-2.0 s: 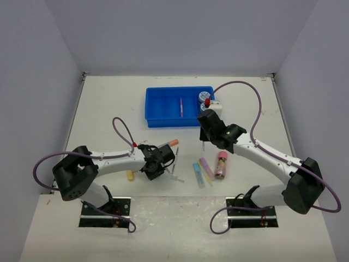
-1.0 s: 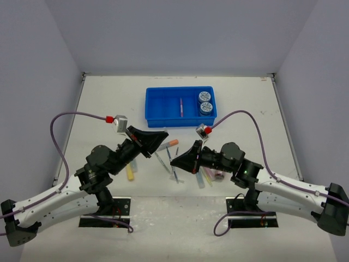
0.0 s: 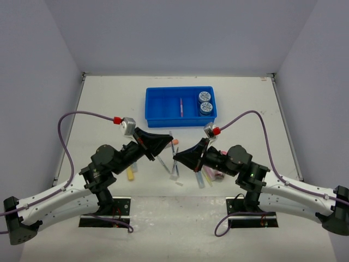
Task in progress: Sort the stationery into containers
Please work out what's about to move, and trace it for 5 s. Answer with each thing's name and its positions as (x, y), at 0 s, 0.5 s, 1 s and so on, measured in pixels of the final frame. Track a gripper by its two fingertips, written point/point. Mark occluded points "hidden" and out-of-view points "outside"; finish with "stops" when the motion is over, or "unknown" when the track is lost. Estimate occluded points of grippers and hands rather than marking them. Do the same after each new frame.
blue pen: (175, 158) (177, 157) (177, 154) (177, 149) (177, 149) (176, 146) (175, 145) (174, 145) (174, 144) (175, 140) (179, 124)
robot's left gripper: (172, 136)/(172, 136) (172, 136)/(172, 136) (174, 137)/(174, 137) (176, 133)/(176, 134) (175, 137)/(179, 141) (178, 139)/(178, 140) (176, 139)/(178, 142) (169, 125)/(175, 132) (176, 127)/(176, 128) (178, 125)/(178, 126) (169, 118)/(177, 121)
robot's right gripper: (174, 156)/(174, 155) (175, 155)/(176, 154) (176, 151)/(176, 151) (177, 146)/(177, 145) (177, 144)/(178, 144) (175, 144)/(176, 144) (167, 149)/(167, 148) (165, 148)/(166, 147) (165, 148)/(166, 147) (167, 142)/(168, 141) (168, 133)/(169, 132)

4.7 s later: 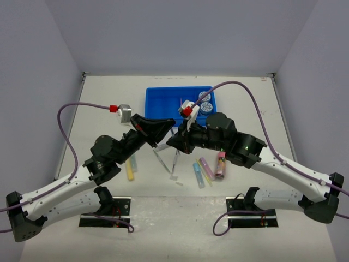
blue pen: (174, 138) (181, 117) (186, 101) (188, 102) (184, 107) (185, 107) (188, 107) (190, 107) stops
purple pen: (175, 160) (175, 160) (175, 160) (175, 160) (175, 160) (175, 160) (175, 160) (175, 161) (183, 157) (211, 141) (219, 148)
clear pen cap: hidden hidden hidden hidden (182, 101) (184, 101) (186, 101) (189, 101) stops
robot's left gripper: (177, 124)/(177, 124) (151, 115)/(171, 113) (119, 125)/(141, 120) (120, 134)/(143, 131) (120, 137)/(142, 134) (122, 143)/(143, 139) (123, 148)/(144, 144) (123, 149)/(144, 146) (126, 151)/(146, 147) (152, 171)/(169, 166) (175, 178)/(181, 176)
robot's right gripper: (168, 139)/(168, 138) (173, 121)/(174, 120) (184, 89)/(185, 89) (186, 100)/(191, 100) (185, 114)/(191, 113) (179, 153)/(186, 153) (173, 156)/(178, 156) (175, 158)/(177, 158) (178, 155)/(179, 155) (212, 135)/(214, 136) (221, 140)/(222, 140)

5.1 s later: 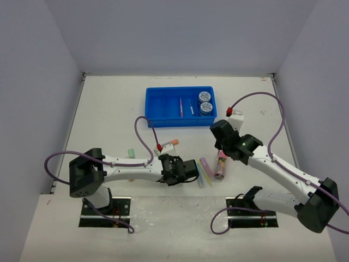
purple pen: (219, 148) (220, 148) (221, 148) (212, 147) (199, 149) (187, 153) (186, 151) (187, 148) stops
clear pen cap: (179, 184) hidden hidden hidden hidden (179, 122) (181, 124) (183, 126) (184, 126) (186, 128) (189, 131)
robot's left gripper: (175, 179)/(181, 176) (176, 184)/(181, 182) (179, 185)/(181, 184) (182, 187)/(182, 186) (185, 133)/(185, 133) (180, 124)/(181, 124) (183, 128)/(183, 128) (184, 130)/(184, 130) (185, 130)/(185, 130) (186, 132)/(187, 132) (189, 135)/(189, 135)
robot's right gripper: (221, 140)/(223, 140) (222, 139)/(224, 140) (223, 139)/(225, 140) (223, 138)/(224, 138) (200, 145)/(201, 145) (184, 153)/(184, 152) (185, 150)/(186, 149) (187, 147)/(188, 146) (187, 147)/(188, 146) stops

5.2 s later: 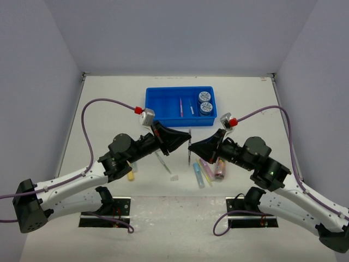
purple pen: (189, 147) (190, 143) (187, 143) (186, 144) (183, 143) (182, 142) (182, 143) (180, 139) (177, 136) (179, 113) (187, 99)
clear pen cap: (190, 133) (190, 127) (187, 128) (185, 128) (183, 128) (181, 127) (181, 127) hidden (172, 122) (179, 99) hidden
robot's left gripper: (190, 136)/(191, 136) (186, 135)/(189, 140) (187, 133)/(190, 138) (190, 136)/(190, 136) (188, 135)/(188, 135) (182, 123)/(190, 131) (182, 123)/(184, 124) (185, 121)/(185, 121) (177, 121)/(177, 121) (148, 106)/(168, 104) (120, 125)/(142, 123)
robot's right gripper: (189, 145)/(190, 144) (189, 141)/(190, 140) (186, 142)/(187, 141) (186, 144)/(186, 143) (180, 145)/(181, 144) (180, 145)/(180, 144) (180, 146)/(180, 145) (178, 140)/(179, 139) (175, 135)/(176, 134) (178, 111)/(179, 110) (188, 88)/(189, 88)

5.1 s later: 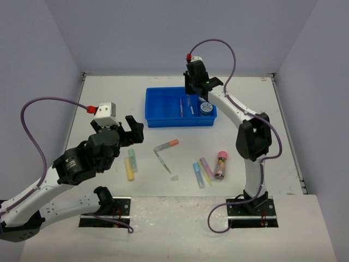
purple pen: (188, 97) (187, 108) (185, 107) stops
green pen: (162, 162) (162, 162) (162, 162) (162, 162) (161, 162) (162, 161) (214, 120) (217, 130) stops
robot's left gripper: (120, 126)/(142, 124) (116, 134)/(138, 133) (104, 141)/(125, 135) (98, 143)/(119, 136) (99, 143)/(121, 137) (101, 143)/(122, 137) (143, 156)/(161, 149) (171, 172)/(177, 169) (171, 177)/(175, 174) stops
robot's right gripper: (188, 89)/(189, 89) (186, 98)/(195, 97) (164, 130)/(176, 125) (156, 159)/(166, 153) (157, 162)/(162, 159) (157, 161)/(158, 161) (214, 114)/(215, 114) (217, 127)/(218, 127) stops

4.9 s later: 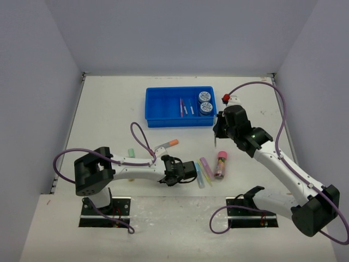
robot's left gripper: (173, 178)/(176, 176) (173, 179)/(177, 177) (172, 180)/(175, 178) (170, 179)/(174, 177) (165, 173)/(170, 169) (167, 175)/(172, 171) (175, 178)/(179, 175) (172, 179)/(179, 176) (164, 182)/(179, 171) (161, 184)/(175, 173) (166, 183)/(179, 172)

